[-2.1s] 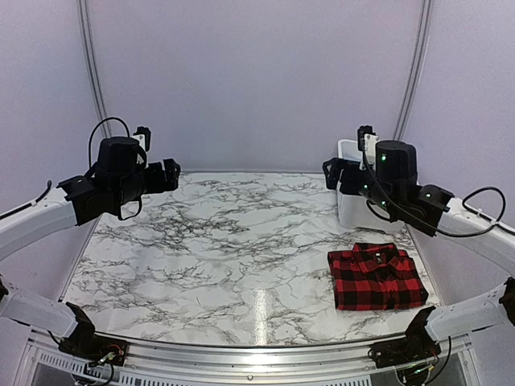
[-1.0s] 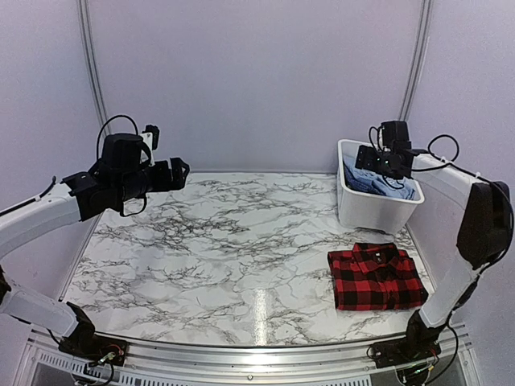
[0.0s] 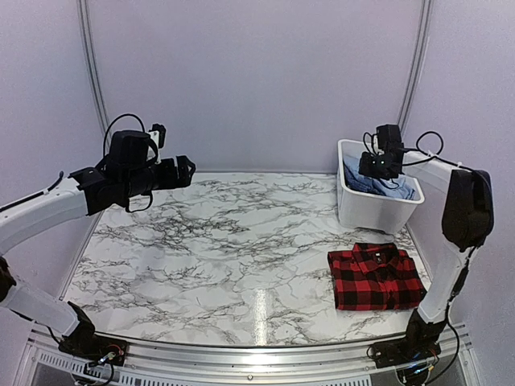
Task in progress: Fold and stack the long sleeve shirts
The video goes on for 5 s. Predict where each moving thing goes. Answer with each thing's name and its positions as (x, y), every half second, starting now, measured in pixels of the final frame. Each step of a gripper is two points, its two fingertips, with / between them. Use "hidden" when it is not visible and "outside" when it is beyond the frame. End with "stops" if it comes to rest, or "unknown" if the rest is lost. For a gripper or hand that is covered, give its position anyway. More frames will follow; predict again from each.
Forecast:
light blue long sleeve shirt: (378, 179) (378, 179) (378, 179) (378, 179) (378, 179) (378, 179) (376, 170) (346, 151) (272, 140) (265, 163) (254, 206)
robot's left gripper: (164, 170)/(194, 167) (167, 171)/(197, 167) (168, 171)/(197, 167) (169, 173)/(198, 169) (169, 173)/(199, 170) (171, 176)/(200, 173) (171, 176)/(201, 173) (172, 177)/(201, 173) (171, 176)/(201, 172) (165, 170)/(194, 165) (126, 175)/(153, 160)
robot's right gripper: (365, 169)/(365, 169) (354, 168)/(365, 171) (357, 174)/(362, 175) (358, 170)/(366, 172) (358, 167)/(367, 169) (356, 171)/(362, 172) (364, 161)/(364, 161) (357, 104)/(357, 104) (285, 90)/(285, 90) (279, 104)/(279, 104) (192, 192)/(205, 182)

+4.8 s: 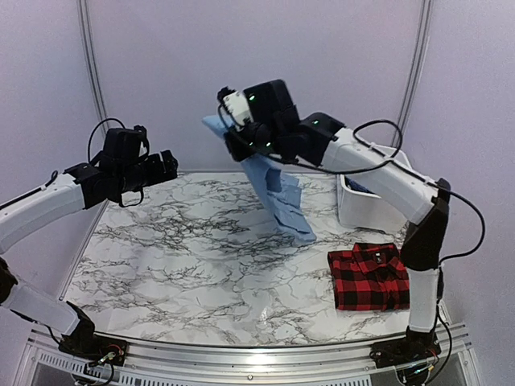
light blue long sleeve shirt: (267, 182) (234, 242) (234, 242) (234, 242) (234, 242) (235, 240) (235, 241) (232, 246) (230, 245) (227, 244) (224, 239)
robot's left gripper: (146, 172)/(176, 163) (139, 190)/(164, 176) (203, 222)/(230, 220) (223, 225)/(247, 227) (234, 226)/(234, 226) (197, 198)/(197, 198) (146, 193)/(146, 193) (129, 203)/(131, 201) (114, 192)/(130, 183) (168, 214)/(174, 211) (159, 242)/(163, 239)
robot's right gripper: (228, 138)/(230, 138) (200, 224)/(219, 209) (264, 197)/(282, 191) (270, 204)/(288, 199) (275, 218)/(288, 214) (289, 219)/(289, 219) (307, 242)/(307, 242) (297, 251)/(297, 251) (291, 237)/(291, 237) (295, 158)/(295, 158) (324, 136)/(324, 136)

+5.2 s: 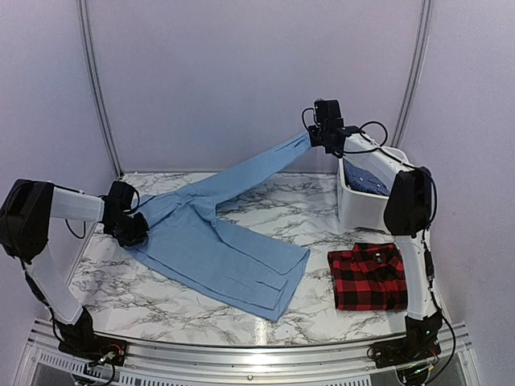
light blue long sleeve shirt: (222, 236) (217, 240) (233, 243) (234, 246) (231, 247) (224, 243) (219, 240) (218, 240) (218, 240) (223, 240) (235, 241)
robot's left gripper: (142, 239)/(147, 236) (146, 209)/(151, 206) (187, 200)/(198, 195) (183, 232)/(194, 227) (199, 236)/(209, 231) (188, 236)/(197, 231) (183, 234)/(193, 229) stops
robot's right gripper: (325, 133)/(325, 133) (345, 135)/(345, 135) (373, 124)/(373, 124) (317, 130)/(317, 130) (312, 196)/(312, 196) (326, 220)/(338, 217) (259, 228)/(271, 227) (241, 233)/(252, 236) (245, 230)/(252, 233) (245, 230)/(246, 230) (274, 219)/(274, 219)

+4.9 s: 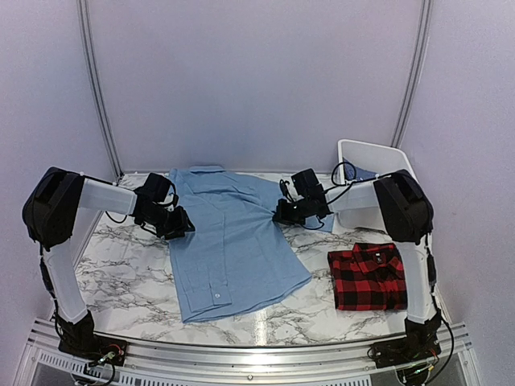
light blue long sleeve shirt: (234, 240) (238, 245) (238, 245) (239, 245) (239, 245) (235, 244) (228, 242) (223, 239) stops
robot's left gripper: (183, 234)/(193, 229) (190, 241)/(204, 236) (177, 280)/(195, 278) (183, 288)/(196, 287) (189, 280)/(191, 279) (159, 240)/(159, 240) (85, 192)/(85, 192) (59, 158)/(59, 158) (63, 148)/(63, 148) stops
robot's right gripper: (274, 219)/(274, 219) (285, 230)/(296, 230) (256, 226)/(271, 222) (253, 237)/(267, 233) (254, 241)/(267, 237) (255, 244)/(268, 241) (254, 244)/(268, 240) (253, 244)/(267, 240) (253, 244)/(267, 240) (253, 243)/(266, 240) (235, 252)/(249, 246)

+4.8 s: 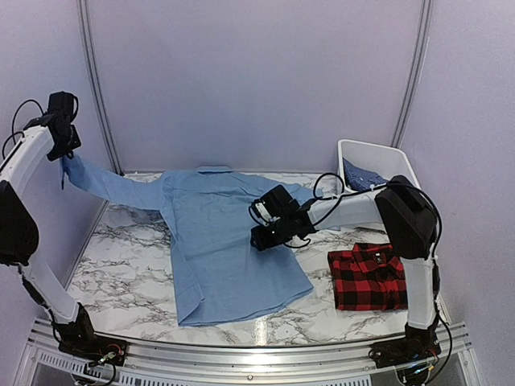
light blue long sleeve shirt: (222, 237) (220, 238) (218, 238) (217, 241) (218, 244) (219, 245) (218, 245) (215, 246) (185, 253) stops
robot's left gripper: (61, 148)/(61, 148) (61, 148)/(61, 148) (67, 147)/(67, 147) (85, 152)/(85, 152) (110, 211)/(114, 209) (128, 210)/(155, 201) (166, 233)/(194, 223) (159, 259)/(184, 246) (129, 259)/(154, 246) (164, 233)/(191, 226) (176, 234)/(203, 228)
robot's right gripper: (251, 244)/(265, 240) (204, 263)/(217, 255) (165, 276)/(177, 266) (160, 286)/(172, 274) (209, 251)/(225, 243) (260, 225)/(277, 220) (275, 228)/(291, 224) (271, 264)/(283, 257) (238, 270)/(254, 262) (311, 211)/(328, 210) (317, 227)/(330, 226)

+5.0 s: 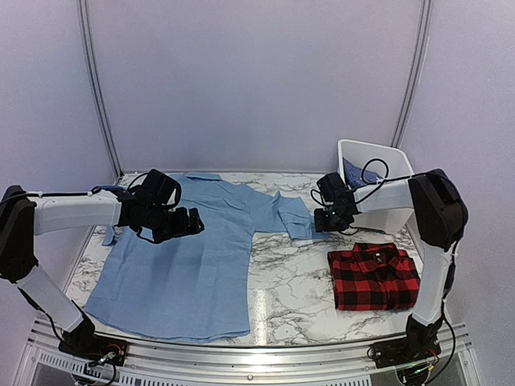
robot's left gripper: (176, 234)/(203, 228) (184, 234)/(210, 225) (200, 228)/(222, 215) (201, 231)/(223, 217) (201, 233)/(222, 219) (201, 233)/(222, 219) (203, 233)/(223, 218) (213, 225)/(229, 204) (220, 221)/(230, 210) (221, 211)/(221, 211) (183, 206)/(183, 206)
robot's right gripper: (317, 227)/(330, 226) (320, 224)/(320, 224) (285, 191)/(288, 191) (309, 220)/(324, 219) (312, 229)/(322, 228) (315, 218)/(318, 217) (294, 212)/(294, 212) (241, 213)/(241, 213) (226, 220)/(226, 220) (222, 228)/(233, 223) (227, 241)/(235, 238)

